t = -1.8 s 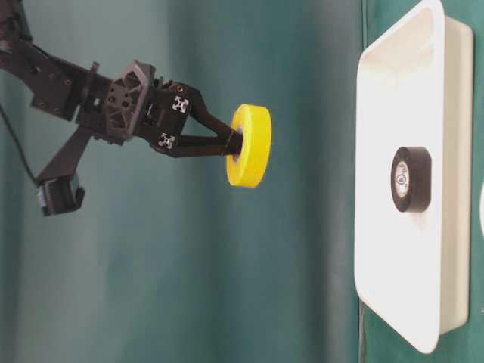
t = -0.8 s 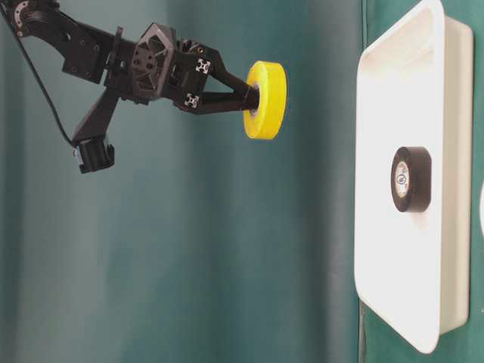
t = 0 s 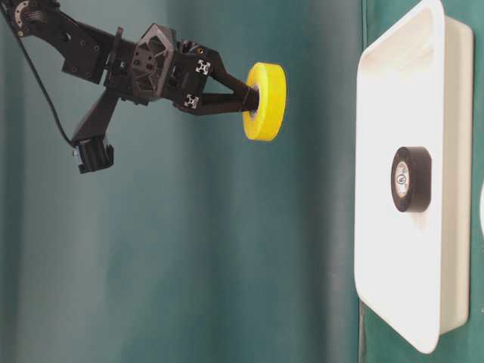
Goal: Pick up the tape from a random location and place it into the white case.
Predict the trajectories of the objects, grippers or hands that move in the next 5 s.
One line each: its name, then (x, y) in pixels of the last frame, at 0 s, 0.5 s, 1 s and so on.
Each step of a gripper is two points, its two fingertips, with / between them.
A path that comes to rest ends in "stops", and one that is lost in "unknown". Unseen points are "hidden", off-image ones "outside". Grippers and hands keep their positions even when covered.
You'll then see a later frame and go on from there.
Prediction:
yellow tape roll: (265, 101) (303, 104) (342, 106) (377, 108) (393, 106) (410, 104) (417, 104) stops
right gripper: (271, 103)/(269, 98) (310, 106)/(308, 100) (348, 108)/(347, 102) (383, 110)/(381, 104) (400, 109)/(399, 104) (418, 107)/(416, 103) (386, 106)/(385, 101) (306, 99)/(307, 95) (265, 117)/(267, 112) (263, 136)/(267, 129) (218, 80)/(224, 74)

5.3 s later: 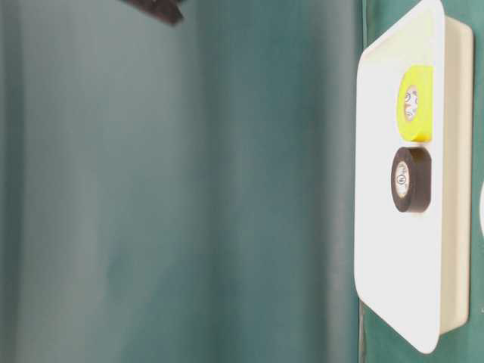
left gripper: outside outside outside outside outside outside outside (284, 250)/(274, 241) (284, 34)/(268, 19) outside outside

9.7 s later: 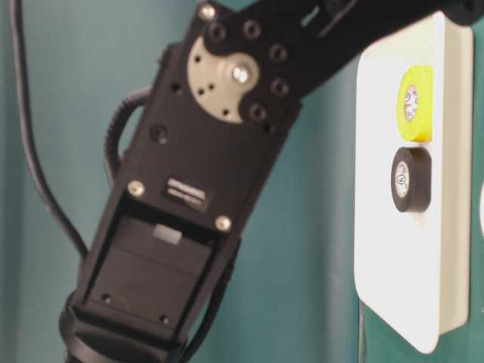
red tape roll: hidden hidden hidden hidden hidden hidden hidden (228, 168) (239, 198) (257, 245) (275, 292)
left gripper: outside outside outside outside outside outside outside (253, 187)/(234, 168) (263, 216)/(246, 198) (278, 262)/(263, 245) (294, 308)/(281, 292)

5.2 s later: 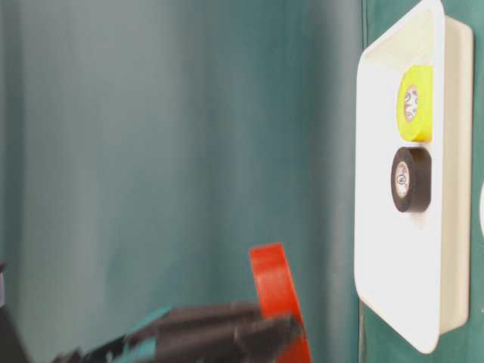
red tape roll: (281, 310) (267, 258) (265, 246) (266, 248) (266, 246) (267, 245) (267, 244) (343, 237) (402, 261) (405, 259) (411, 259)
left gripper: (300, 326)/(287, 310) (279, 252)/(274, 253) (276, 233)/(272, 239) (277, 234)/(273, 241) (277, 233)/(273, 240) (276, 232)/(273, 239) (277, 230)/(273, 237) (357, 223)/(353, 229) (419, 246)/(413, 253) (421, 243)/(412, 252) (424, 240)/(412, 252)

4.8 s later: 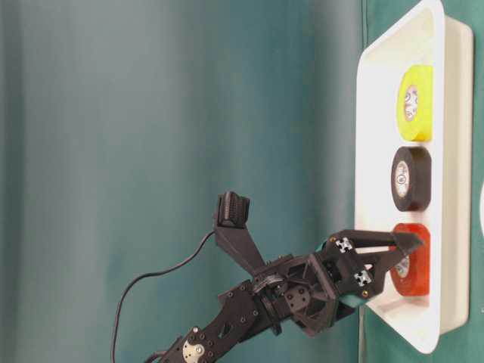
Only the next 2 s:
left gripper: (423, 241)/(411, 253) (425, 238)/(413, 251) (337, 229)/(325, 246) (305, 236)/(294, 255) (325, 218)/(319, 213)

